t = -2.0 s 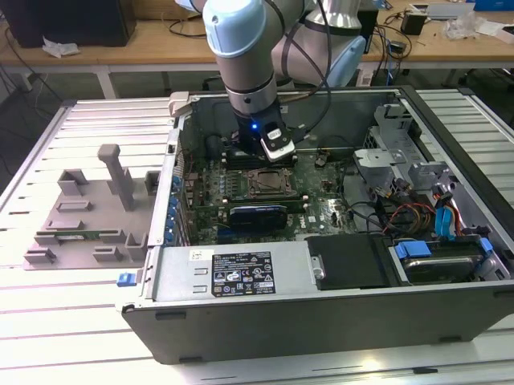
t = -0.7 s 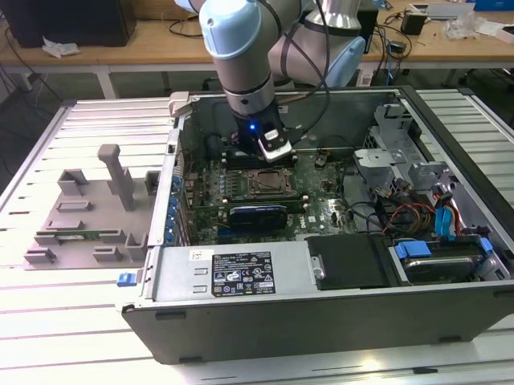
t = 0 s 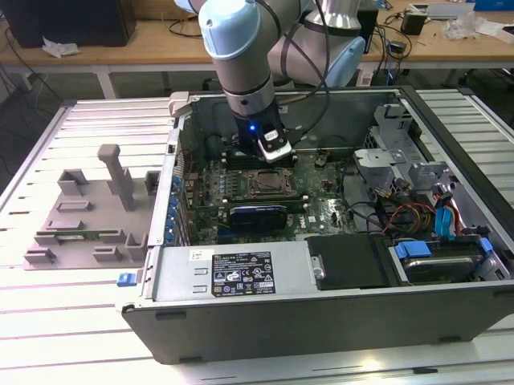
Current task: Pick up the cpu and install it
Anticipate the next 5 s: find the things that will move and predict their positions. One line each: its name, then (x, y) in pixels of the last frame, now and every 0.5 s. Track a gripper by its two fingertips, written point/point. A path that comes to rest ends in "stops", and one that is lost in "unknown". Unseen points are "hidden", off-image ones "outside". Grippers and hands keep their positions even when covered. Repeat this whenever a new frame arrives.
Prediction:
gripper: (272, 166)/(272, 166) (273, 167)/(273, 167) (276, 167)/(276, 167) (279, 167)/(279, 167) (279, 166)/(279, 166) (280, 165)/(280, 165) (281, 172)/(281, 172) (283, 178)/(283, 178) (278, 180)/(277, 180) (273, 180)/(273, 180) (273, 178)/(273, 178)

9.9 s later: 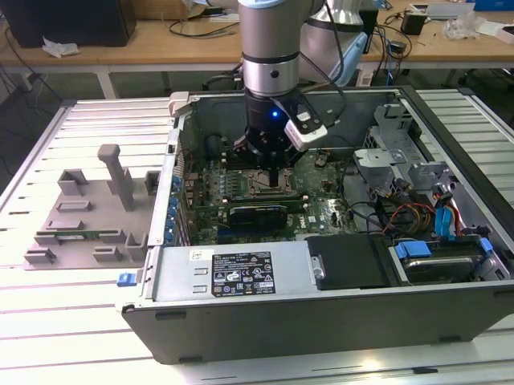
gripper: (274, 184)/(274, 184) (269, 188)/(269, 188) (268, 189)/(268, 189) (267, 190)/(267, 190) (262, 191)/(262, 191) (259, 192)/(259, 192) (256, 191)/(256, 191) (255, 195)/(255, 195) (253, 193)/(253, 193) (251, 195)/(251, 195) (248, 194)/(248, 194)

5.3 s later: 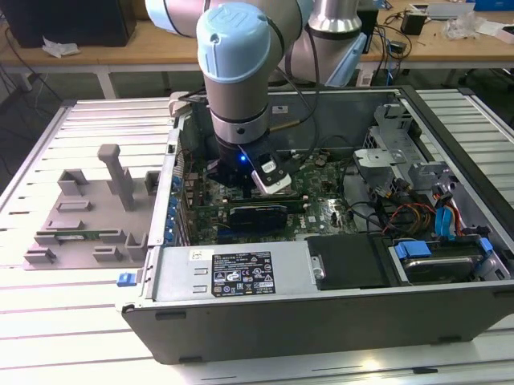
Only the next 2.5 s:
gripper: (248, 195)/(247, 195) (248, 194)/(247, 194) (248, 192)/(247, 192) (249, 187)/(249, 187) (263, 186)/(263, 186) (268, 180)/(268, 180)

